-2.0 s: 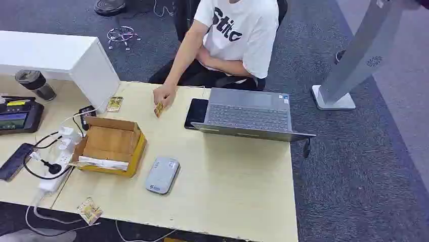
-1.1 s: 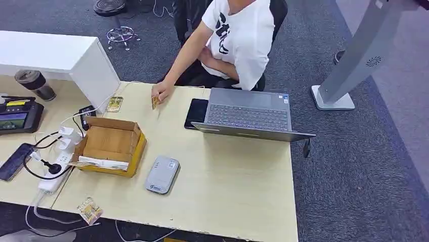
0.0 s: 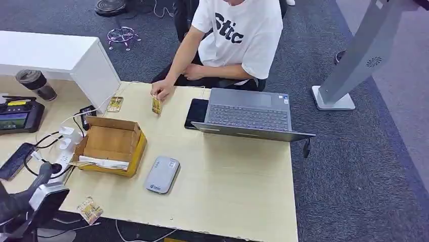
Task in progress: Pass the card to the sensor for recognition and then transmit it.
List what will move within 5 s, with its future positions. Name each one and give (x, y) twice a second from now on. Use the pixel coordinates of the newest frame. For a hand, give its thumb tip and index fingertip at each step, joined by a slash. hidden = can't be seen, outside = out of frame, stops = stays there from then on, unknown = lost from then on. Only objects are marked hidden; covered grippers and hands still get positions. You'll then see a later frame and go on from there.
yellow printed card: (157, 105) (153, 102) (143, 111) (133, 120) (122, 129) (121, 128) (126, 134) (134, 140) (138, 147) (145, 153) (153, 159)
robot hand: (48, 165)/(0, 182) (92, 150)/(58, 111) (101, 144)/(78, 116) (110, 138)/(99, 120) (119, 132)/(120, 125) (120, 131)/(118, 124) (129, 136)/(128, 129) (139, 143)/(140, 136) (143, 149)/(144, 142) (147, 155)/(147, 148) (153, 162)/(153, 155)
human hand on the left: (159, 98)/(153, 96) (157, 92)/(149, 92) (150, 103)/(141, 103) (144, 114)/(133, 114) (137, 124)/(125, 125) (150, 108)/(145, 109) stops

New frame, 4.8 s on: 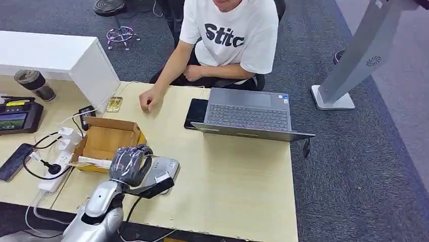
yellow printed card: (149, 156) (158, 164) (160, 165) (160, 163) (149, 149) (147, 148) (132, 111) (129, 100) (128, 101) (120, 100) (115, 105)
robot hand: (149, 158)/(149, 152) (160, 167)/(160, 160) (161, 168)/(162, 161) (161, 166)/(162, 158) (151, 152)/(153, 145) (150, 151)/(152, 144) (133, 114)/(135, 107) (128, 103)/(129, 95) (126, 104)/(127, 96) (124, 106)/(125, 68) (125, 114)/(123, 72)
human hand on the left: (150, 109)/(144, 110) (149, 109)/(144, 110) (148, 108)/(143, 109) (147, 107)/(141, 107) (146, 106)/(141, 107) (161, 108)/(148, 114) (147, 124)/(133, 130) (135, 103)/(132, 109) (132, 98)/(131, 103) (125, 96)/(121, 92) (121, 102)/(115, 102)
human hand on the right: (187, 66)/(181, 72) (187, 67)/(181, 72) (187, 66)/(181, 72) (188, 66)/(182, 72) (188, 65)/(182, 71) (188, 65)/(181, 71) (191, 66)/(185, 73) (189, 63)/(181, 70) (187, 61)/(179, 70) (180, 64)/(176, 72) (177, 64)/(174, 70)

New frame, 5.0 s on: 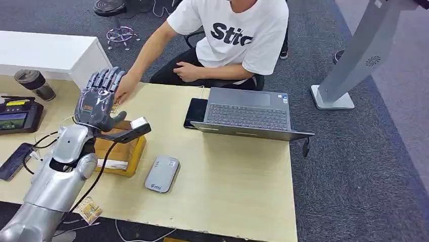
robot hand: (125, 114)/(123, 72) (126, 117)/(124, 75) (128, 120)/(126, 78) (125, 146)/(127, 104) (125, 156)/(127, 116) (123, 172)/(129, 133) (109, 184)/(113, 142) (94, 195)/(97, 151) (86, 199)/(87, 154) (86, 192)/(85, 148) (91, 186)/(88, 143)
human hand on the left: (121, 102)/(115, 102) (120, 104)/(113, 104) (119, 106)/(111, 106) (117, 106)/(104, 104) (116, 108)/(106, 108) (129, 102)/(125, 104) (133, 103)/(129, 105) (137, 103)/(132, 106) stops

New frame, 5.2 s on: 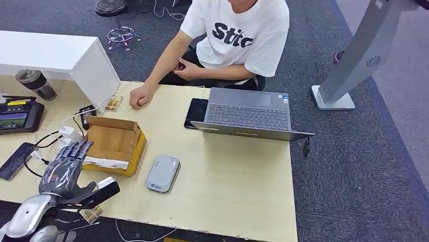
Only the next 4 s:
yellow printed card: (83, 164) (83, 164) hidden hidden hidden (103, 168) (101, 161) (100, 140) (84, 105)
robot hand: (95, 184)/(91, 142) (100, 182)/(97, 141) (107, 180)/(106, 140) (106, 174)/(108, 157) (105, 172)/(108, 162) (105, 171)/(106, 163) (102, 163)/(104, 156) (95, 142)/(97, 135) (77, 107)/(80, 99)
human hand on the left: (139, 104)/(134, 107) (139, 104)/(134, 107) (139, 104)/(134, 107) (139, 104)/(134, 107) (139, 104)/(134, 107) (139, 104)/(134, 107) (139, 104)/(134, 107) (139, 103)/(134, 106) (100, 97)/(90, 110)

